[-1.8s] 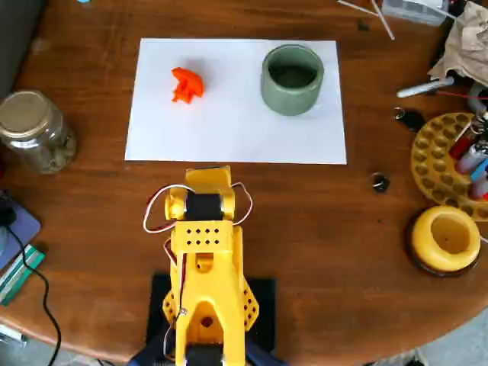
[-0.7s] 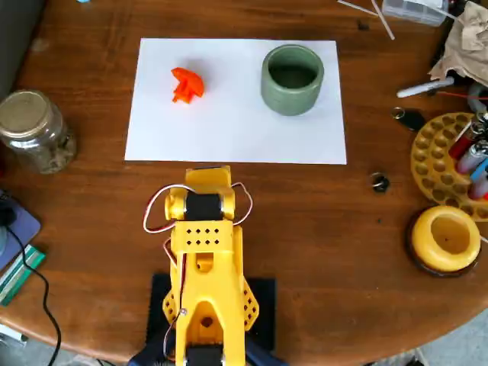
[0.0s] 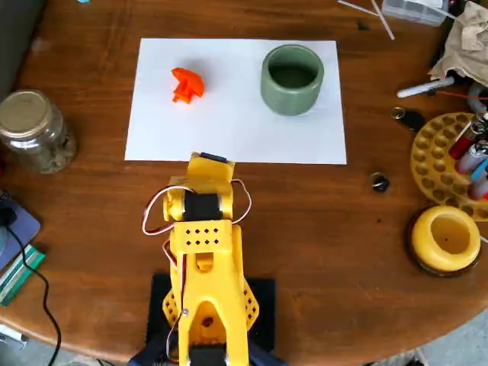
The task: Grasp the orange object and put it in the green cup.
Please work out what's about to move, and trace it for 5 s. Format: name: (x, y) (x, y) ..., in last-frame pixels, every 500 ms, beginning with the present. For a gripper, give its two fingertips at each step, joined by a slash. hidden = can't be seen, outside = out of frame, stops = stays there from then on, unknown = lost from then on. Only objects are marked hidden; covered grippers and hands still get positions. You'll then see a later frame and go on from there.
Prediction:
gripper: (208, 168)/(208, 168) (197, 142)/(197, 142) (190, 116)/(190, 116) (190, 103)/(190, 103) (195, 84)/(195, 84) (190, 80)/(203, 77) (186, 82)/(199, 79) (184, 80)/(197, 77) (190, 77)/(190, 76) stops

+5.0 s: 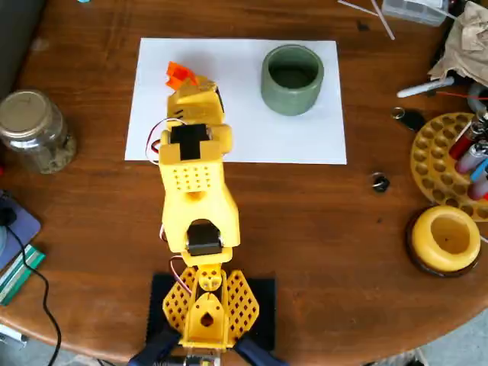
orange plastic piece: (181, 79) (174, 81) (169, 79) (165, 78) (161, 77) hidden (162, 75) (164, 73) (166, 71) (168, 68) (167, 62)
gripper: (191, 77)/(192, 77) (182, 79)/(198, 75) (178, 80)/(182, 78) (178, 81)/(178, 81) (171, 71)/(171, 71) (143, 58)/(166, 50) (138, 63)/(168, 53) (146, 65)/(166, 59) (151, 54)/(152, 54) (141, 63)/(160, 56) (144, 64)/(177, 53)

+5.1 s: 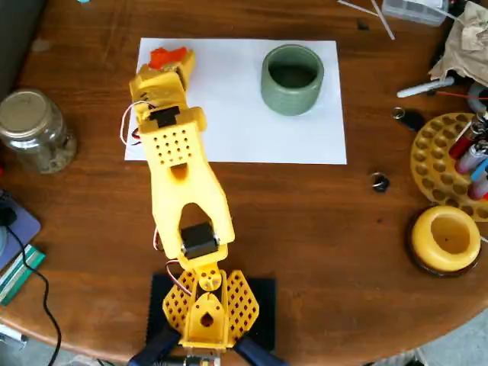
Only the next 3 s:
orange plastic piece: (167, 60) (166, 59) (177, 57) (236, 49) (285, 47) (296, 52) hidden
gripper: (147, 61)/(177, 52) (145, 57)/(179, 47) (152, 54)/(174, 48) (216, 27)/(241, 27) (283, 39)/(308, 44) (277, 39)/(302, 42) (269, 38)/(305, 41)

